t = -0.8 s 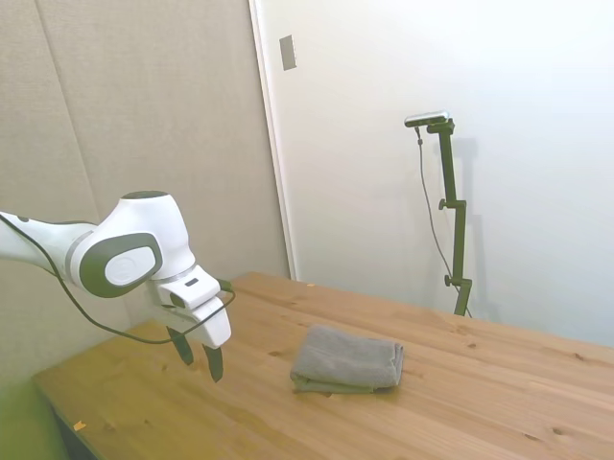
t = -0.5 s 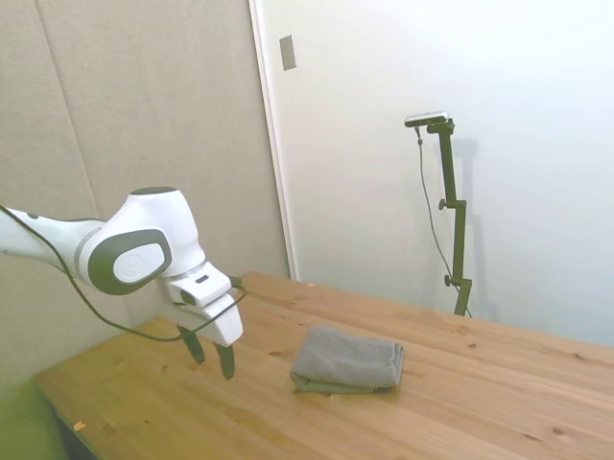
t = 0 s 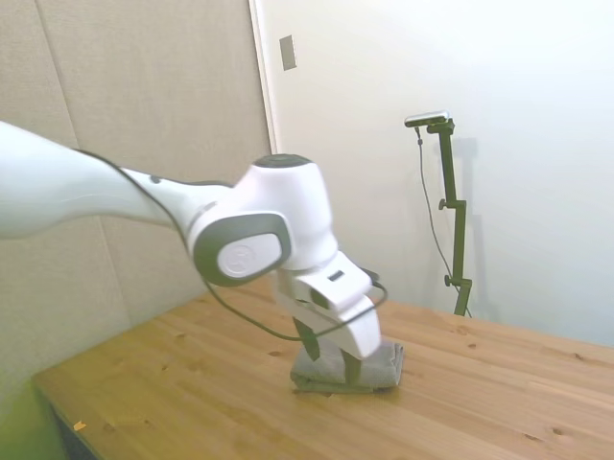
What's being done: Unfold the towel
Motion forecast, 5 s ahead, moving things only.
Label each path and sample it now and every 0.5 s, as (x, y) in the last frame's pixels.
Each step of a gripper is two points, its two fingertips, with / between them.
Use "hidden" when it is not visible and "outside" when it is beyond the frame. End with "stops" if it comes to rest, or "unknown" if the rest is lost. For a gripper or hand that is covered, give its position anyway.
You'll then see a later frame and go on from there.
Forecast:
gray towel: (347, 360) (347, 360) (347, 360) (347, 360) (347, 360) (347, 360) (342, 360) (333, 358) (322, 355) (310, 356) (300, 360)
gripper: (347, 381)/(314, 357) (412, 401)/(379, 360) (421, 389)/(392, 349) (397, 387)/(372, 349) (396, 392)/(372, 355) (391, 386)/(375, 361) (384, 368)/(377, 358) (344, 320)/(344, 320) (303, 314)/(303, 314) (265, 323)/(265, 323) (231, 325)/(231, 325)

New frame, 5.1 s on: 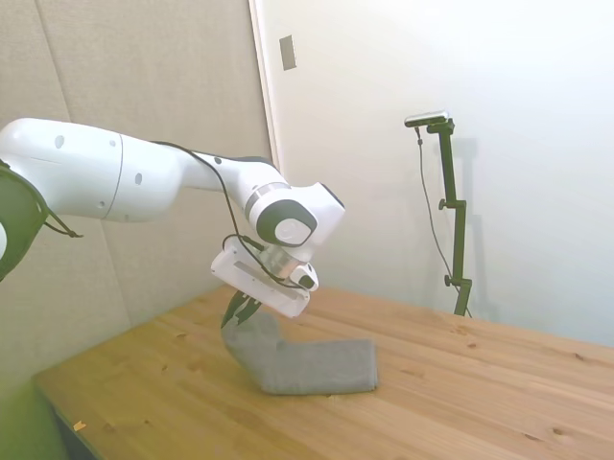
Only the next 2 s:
gray towel: (297, 360) (279, 367) (265, 372) stops
gripper: (226, 326)/(226, 326) (200, 338)/(200, 338) (192, 342)/(186, 339) (233, 339)/(210, 330) (257, 331)/(224, 316)

